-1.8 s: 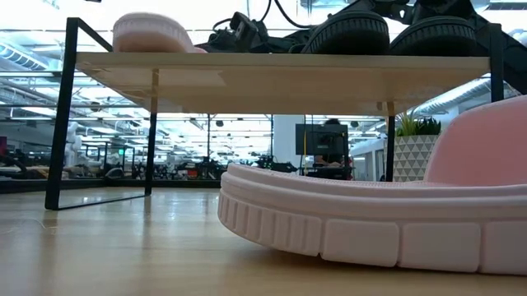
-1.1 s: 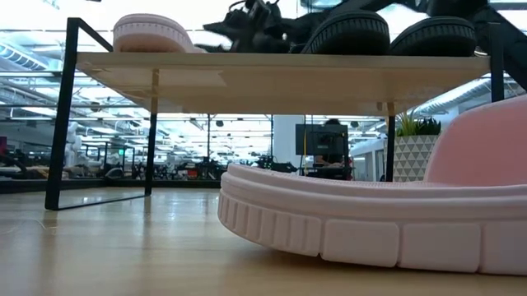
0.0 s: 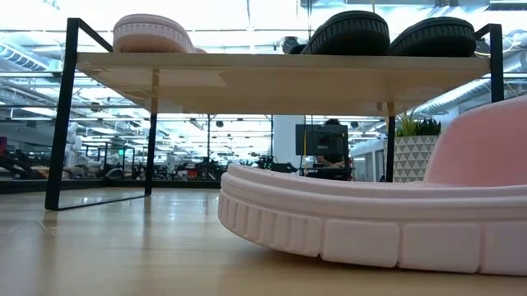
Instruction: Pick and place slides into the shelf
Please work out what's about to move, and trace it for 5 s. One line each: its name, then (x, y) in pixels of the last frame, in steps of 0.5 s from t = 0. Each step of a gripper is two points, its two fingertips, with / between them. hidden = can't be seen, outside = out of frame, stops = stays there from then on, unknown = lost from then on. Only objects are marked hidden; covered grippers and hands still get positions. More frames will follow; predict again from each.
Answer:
right gripper: outside outside outside outside outside outside outside outside (525, 100)/(525, 75) (525, 125)/(525, 99) (525, 136)/(525, 111)

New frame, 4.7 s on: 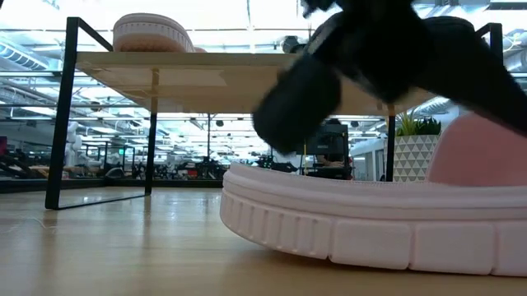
pink slide sandal: (410, 204) (396, 159) hidden hidden hidden hidden hidden hidden hidden hidden hidden

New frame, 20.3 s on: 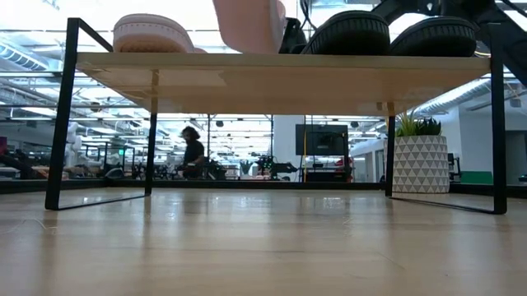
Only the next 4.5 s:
pink slide sandal: (249, 16) (250, 20) (243, 24) (240, 28) (237, 33) (235, 36) (234, 38) stops
right gripper: (270, 18)/(263, 28) (270, 25)/(265, 35) (264, 35)/(259, 45) (260, 35)/(257, 46) (259, 38)/(256, 48) (258, 41)/(255, 51) (256, 44)/(253, 54) (254, 47)/(252, 58) stops

